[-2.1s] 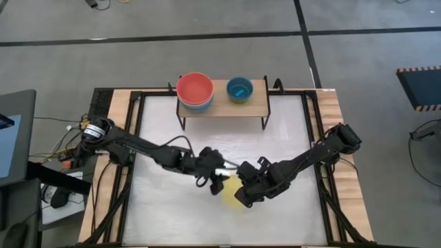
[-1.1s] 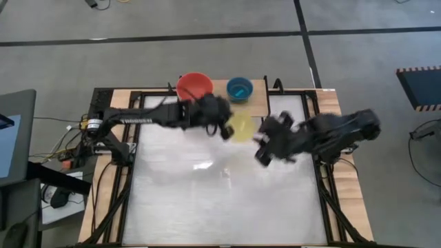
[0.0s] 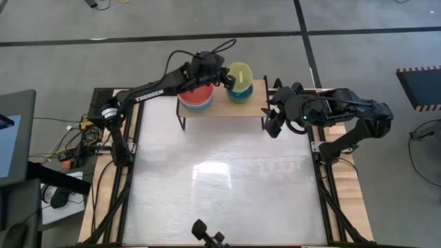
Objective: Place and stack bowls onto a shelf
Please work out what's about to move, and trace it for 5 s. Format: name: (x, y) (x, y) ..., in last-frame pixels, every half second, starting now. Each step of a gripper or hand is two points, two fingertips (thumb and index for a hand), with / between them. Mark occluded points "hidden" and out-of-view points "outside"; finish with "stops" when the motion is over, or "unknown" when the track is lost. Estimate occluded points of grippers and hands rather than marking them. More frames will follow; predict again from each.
translucent yellow-green bowl: (239, 77) (240, 78) (239, 83) (240, 87) stops
robot's left gripper: (229, 68)/(229, 68) (234, 65)/(234, 65) (232, 72)/(232, 72) (229, 71)/(234, 74) (221, 68)/(226, 72) (190, 107)/(191, 109) (175, 132)/(175, 132) (179, 141)/(179, 141) (176, 142)/(176, 142) stops
robot's right gripper: (261, 109)/(266, 102) (262, 107)/(268, 100) (263, 104)/(268, 97) (263, 104)/(268, 97) (258, 106)/(263, 99) (250, 116)/(250, 116) (275, 121)/(274, 121) (277, 131)/(277, 131) (286, 133)/(286, 133) (286, 136)/(286, 136) (282, 143)/(282, 143)

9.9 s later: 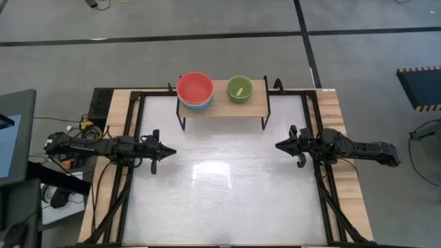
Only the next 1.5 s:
human hand: (0, 247)/(3, 242) (0, 243)/(7, 231) stops

